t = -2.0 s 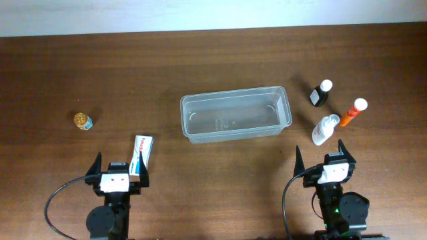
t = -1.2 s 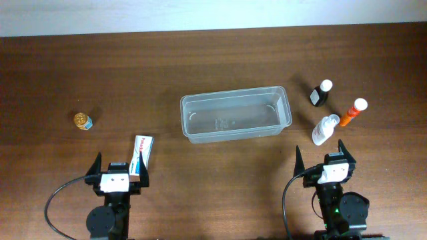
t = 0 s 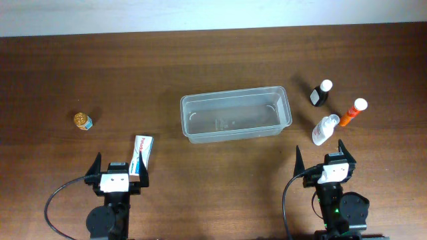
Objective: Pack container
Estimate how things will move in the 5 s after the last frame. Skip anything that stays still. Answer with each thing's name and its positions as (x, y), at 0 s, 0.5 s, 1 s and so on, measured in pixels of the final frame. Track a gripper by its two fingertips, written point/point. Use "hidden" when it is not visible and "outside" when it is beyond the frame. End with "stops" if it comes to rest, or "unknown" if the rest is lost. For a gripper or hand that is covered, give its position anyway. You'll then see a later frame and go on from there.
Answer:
white spray bottle: (325, 130) (325, 130) (325, 130) (325, 130) (325, 130) (325, 130) (325, 130) (325, 130) (325, 130) (324, 130) (316, 109)
robot's left gripper: (101, 154)/(139, 153) (101, 154)/(139, 153) (102, 154)/(139, 153) (98, 141)/(136, 142) (106, 129)/(142, 133) (113, 129)/(148, 134) stops
robot's right gripper: (298, 148)/(334, 142) (298, 148)/(334, 143) (300, 146)/(333, 145) (310, 130)/(345, 134) (309, 115)/(346, 120) (321, 120)/(356, 124) (310, 127)/(341, 130) (315, 128)/(334, 130) (318, 130)/(331, 131) (321, 130)/(328, 130) (323, 127)/(328, 128)

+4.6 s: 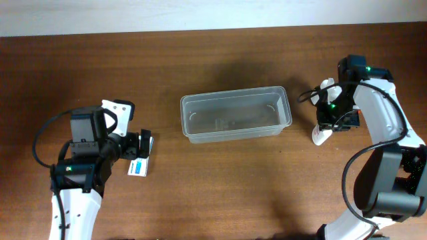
white spray bottle: (324, 130) (314, 104) (304, 83) (290, 92) (277, 101) (272, 102) (270, 102) stops
robot's right gripper: (321, 130)/(328, 130) (324, 121)/(329, 122) (297, 86)/(302, 85) (278, 94)/(284, 93) (272, 104)/(277, 103) (265, 104)/(282, 101) (268, 91)/(291, 86) (325, 66)/(360, 69) (315, 84)/(345, 86) (318, 91)/(330, 92) (321, 91)/(327, 91)

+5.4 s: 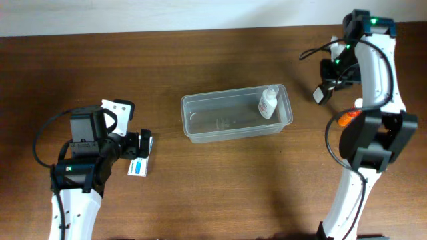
dark bottle with white cap: (324, 92) (306, 79) (290, 109) (287, 107) (282, 110) (278, 116) stops
robot's right gripper: (323, 89)/(329, 89) (305, 76)/(312, 75) (288, 106)/(294, 105) (284, 103)/(290, 103) (280, 112)/(286, 111) (275, 117)/(284, 116) (272, 119)/(287, 117) (317, 69)/(348, 72) (354, 92)/(383, 102) (344, 108)/(361, 114) (349, 110)/(356, 112)

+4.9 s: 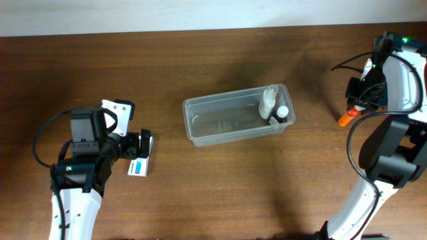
orange tube with white cap: (352, 113) (354, 115) (342, 89) (279, 89) (257, 98) (251, 99) stops
robot's left gripper: (114, 129)/(148, 134) (114, 129)/(148, 134) (114, 129)/(149, 134) (114, 130)/(149, 134) (114, 130)/(149, 135) (114, 130)/(149, 135) (114, 130)/(149, 135) (114, 130)/(149, 134) (113, 123)/(147, 123) (127, 142)/(156, 140) (130, 154)/(150, 153)
robot's right gripper: (348, 110)/(357, 113) (350, 112)/(354, 113) (339, 87)/(343, 88) (269, 92)/(273, 91) (250, 103)/(253, 102) (247, 102)/(260, 97) (246, 103)/(262, 97) (292, 68)/(330, 65) (333, 109)/(373, 119) (319, 134)/(355, 143) (318, 133)/(355, 142)

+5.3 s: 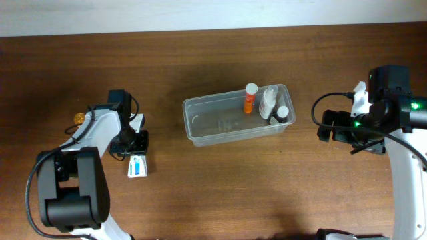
white Panadol box: (138, 157) (157, 149) (189, 134) (222, 118) (224, 122) stops
small jar with gold lid: (83, 121) (83, 121) (83, 121) (83, 121) hidden hidden (84, 122) (87, 122) (89, 122) (100, 112) hidden
robot's left gripper: (135, 155)/(144, 155) (136, 123)/(146, 123) (214, 93)/(221, 102) (224, 108)/(231, 118) (188, 81)/(212, 108) (69, 85)/(106, 83) (67, 117)/(99, 108) (79, 126)/(105, 119) (86, 125)/(98, 121) (90, 124)/(101, 121) (148, 87)/(160, 88)

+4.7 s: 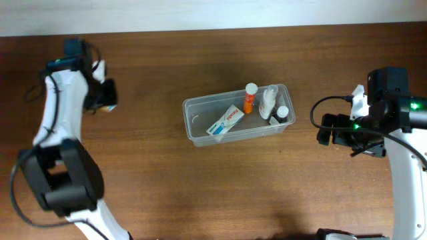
small jar with gold lid: (107, 105) hidden hidden (196, 124) (194, 123) stops
robot's left gripper: (102, 105)/(114, 103) (181, 93)/(193, 97) (197, 109)/(208, 113) (197, 113)/(210, 118) (195, 110)/(213, 117) (176, 72)/(206, 79) (121, 61)/(157, 57) (109, 73)/(146, 65) (96, 125)/(138, 123) (93, 161)/(134, 158) (93, 161)/(134, 158)
robot's right gripper: (318, 138)/(354, 146) (318, 138)/(354, 146) (318, 138)/(354, 146) (318, 138)/(354, 146) (318, 137)/(354, 146) (306, 115)/(342, 117) (289, 81)/(324, 79) (299, 91)/(337, 88) (315, 141)/(354, 143) (315, 151)/(353, 155) (315, 151)/(353, 155)

